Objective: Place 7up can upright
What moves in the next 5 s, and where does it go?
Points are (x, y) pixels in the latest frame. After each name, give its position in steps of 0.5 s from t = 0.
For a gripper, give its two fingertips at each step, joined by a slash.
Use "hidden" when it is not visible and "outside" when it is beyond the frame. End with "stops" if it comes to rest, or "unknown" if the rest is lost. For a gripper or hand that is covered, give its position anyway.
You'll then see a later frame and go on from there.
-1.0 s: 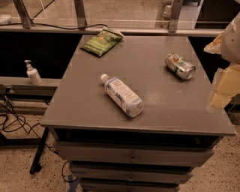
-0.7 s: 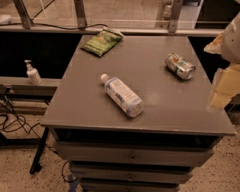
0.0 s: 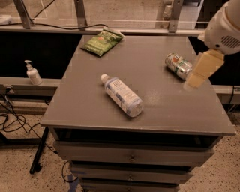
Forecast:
silver and green 7up can: (180, 66) (180, 66) (180, 66) (180, 66) (180, 66) (180, 66) (180, 66) (180, 66) (180, 66) (181, 63) (184, 51)
robot gripper with yellow fingers: (188, 87)/(199, 37) (177, 74)/(200, 35) (170, 64)/(197, 35) (166, 62)/(196, 38) (165, 63)/(196, 40) (160, 58)/(196, 44) (156, 59)/(193, 48) (155, 65)/(190, 55) (159, 69)/(188, 59) (166, 63)/(183, 54) (170, 49)/(183, 40)

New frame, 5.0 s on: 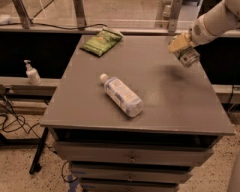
silver and green 7up can: (184, 51) (184, 48) (185, 45) (181, 46) (179, 50) (179, 56) (180, 60) (179, 63) (177, 65) (179, 65) (181, 66)
robot gripper with yellow fingers: (170, 49)/(183, 40) (172, 45)/(182, 37) (175, 40)/(181, 35) (171, 40)/(178, 35) (170, 44)/(177, 38) (172, 50)/(179, 44) (173, 56)/(181, 49) (172, 60)/(181, 52) (170, 62)/(180, 54) (172, 63)/(182, 55) (173, 64)/(184, 56)

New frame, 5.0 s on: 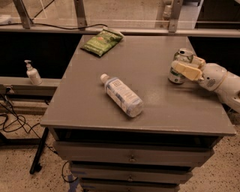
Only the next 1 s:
robot gripper with yellow fingers: (173, 64)/(184, 56) (182, 67)/(195, 55) (190, 71)/(207, 54)

